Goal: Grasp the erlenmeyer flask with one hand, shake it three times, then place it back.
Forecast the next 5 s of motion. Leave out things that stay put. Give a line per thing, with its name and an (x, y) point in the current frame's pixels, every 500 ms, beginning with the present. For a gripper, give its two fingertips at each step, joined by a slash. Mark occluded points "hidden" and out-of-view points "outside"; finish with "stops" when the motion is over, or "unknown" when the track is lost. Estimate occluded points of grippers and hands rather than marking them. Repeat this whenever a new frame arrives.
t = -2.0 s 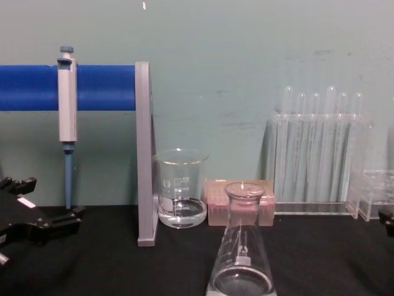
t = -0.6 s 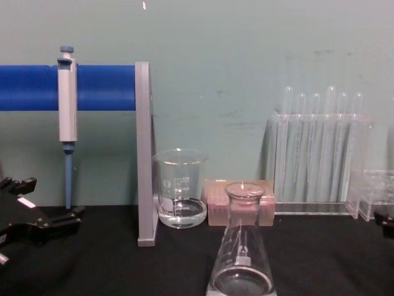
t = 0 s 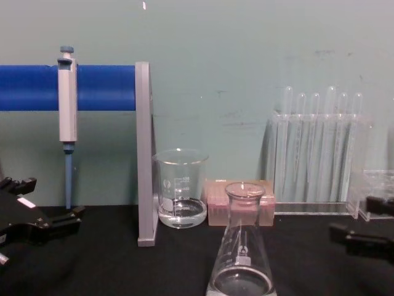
glass erlenmeyer flask: (243, 253) (243, 253) (243, 253) (243, 253) (243, 253) (243, 253) (243, 253) (246, 240) (250, 214) (263, 181) (272, 166)
robot's right gripper: (332, 229)/(367, 202) (279, 241)/(309, 211) (243, 232)/(274, 202) (222, 228)/(253, 198) (212, 220)/(243, 191) (210, 219)/(242, 190) (213, 215)/(239, 192) (219, 210)/(234, 196) (226, 175)/(242, 164) (245, 127)/(264, 119) (254, 119)/(273, 112)

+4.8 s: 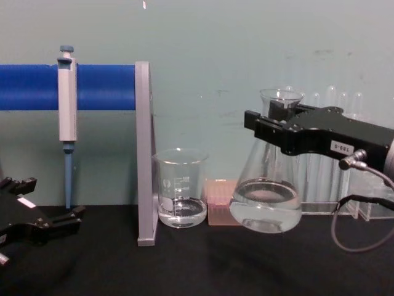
glass erlenmeyer flask: (272, 165) (272, 168) (266, 174) (232, 191) (200, 212) (190, 221) (221, 205) (266, 187) (301, 176) (308, 176) (314, 176)
robot's right gripper: (250, 115)/(270, 107) (255, 119)/(275, 112) (249, 123)/(268, 115) (214, 133)/(233, 124) (170, 153)/(189, 141) (150, 167)/(169, 153) (192, 147)/(210, 135) (248, 133)/(266, 124) (284, 128)/(302, 120) (302, 128)/(321, 121) (294, 129)/(313, 122)

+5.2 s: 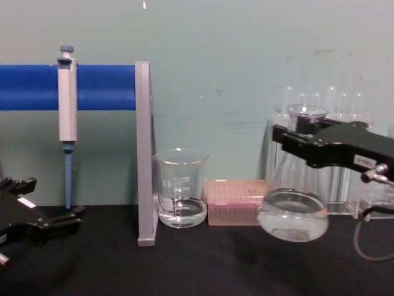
glass erlenmeyer flask: (298, 176) (245, 192) (204, 213) (218, 206) (240, 197) (287, 180) (322, 174) (333, 174) (313, 173) (273, 176) (247, 185)
robot's right gripper: (278, 129)/(297, 121) (221, 140)/(239, 131) (176, 156)/(196, 144) (166, 160)/(186, 147) (212, 146)/(230, 135) (265, 132)/(284, 123) (303, 129)/(322, 121) (315, 130)/(335, 122) (295, 126)/(314, 118) (252, 126)/(270, 119) (225, 131)/(244, 123)

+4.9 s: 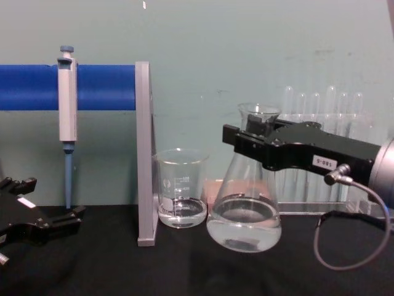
glass erlenmeyer flask: (249, 181) (240, 196) (233, 213) (232, 232) (232, 242) (233, 248) (235, 252) stops
robot's right gripper: (228, 130)/(247, 122) (219, 140)/(237, 132) (208, 163)/(226, 154) (207, 183)/(224, 173) (207, 194)/(225, 184) (207, 201)/(224, 190) (209, 206)/(226, 196) (210, 206)/(227, 195) (202, 211)/(234, 191) (199, 213)/(237, 189) (220, 213)/(256, 189)

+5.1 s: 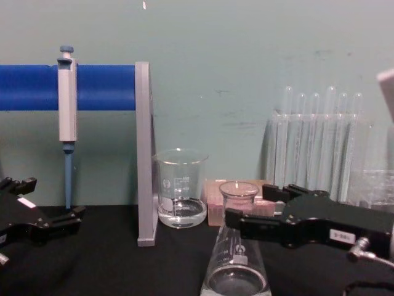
robot's right gripper: (228, 214)/(264, 189) (255, 212)/(289, 186) (287, 174)/(326, 156) (308, 175)/(354, 166) (299, 201)/(344, 190) stops

